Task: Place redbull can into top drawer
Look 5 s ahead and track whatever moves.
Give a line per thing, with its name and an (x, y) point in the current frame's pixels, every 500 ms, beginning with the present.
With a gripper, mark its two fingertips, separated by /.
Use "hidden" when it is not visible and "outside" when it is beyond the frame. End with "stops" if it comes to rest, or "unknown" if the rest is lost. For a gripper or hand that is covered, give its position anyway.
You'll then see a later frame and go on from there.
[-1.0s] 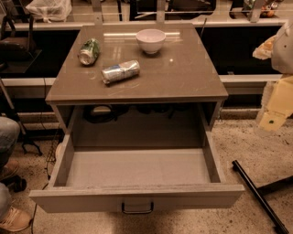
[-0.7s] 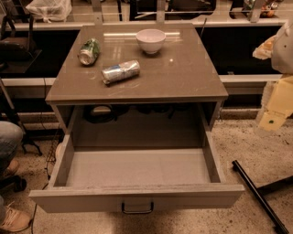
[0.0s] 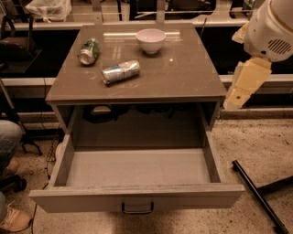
robot gripper with yellow fingers: (230, 107)/(234, 38) (203, 95)/(207, 34) (178, 89)/(181, 35) (168, 88)/(170, 37) (159, 88)/(159, 40) (152, 89)/(147, 43) (146, 89)/(138, 45) (140, 89)/(131, 48) (135, 89)/(125, 49) (131, 89)/(122, 50) (128, 90)/(119, 54)

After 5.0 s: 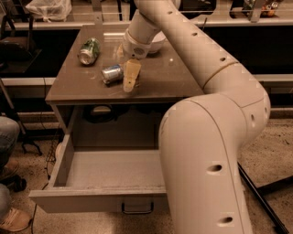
silver and blue Red Bull can: (121, 72) (122, 74) (124, 76) (136, 82) (152, 96) (157, 117) (153, 126) (147, 133) (136, 146) (134, 149) (133, 151)
robot gripper with yellow fingers: (128, 90)/(119, 54) (126, 87)/(120, 61) (124, 84)/(122, 67) (136, 90)/(134, 73) (152, 104)/(150, 87) (155, 125)/(156, 108) (150, 135)/(153, 117) (145, 141)/(148, 124) (133, 154)/(136, 138) (131, 156)/(135, 141) (130, 158)/(133, 144)

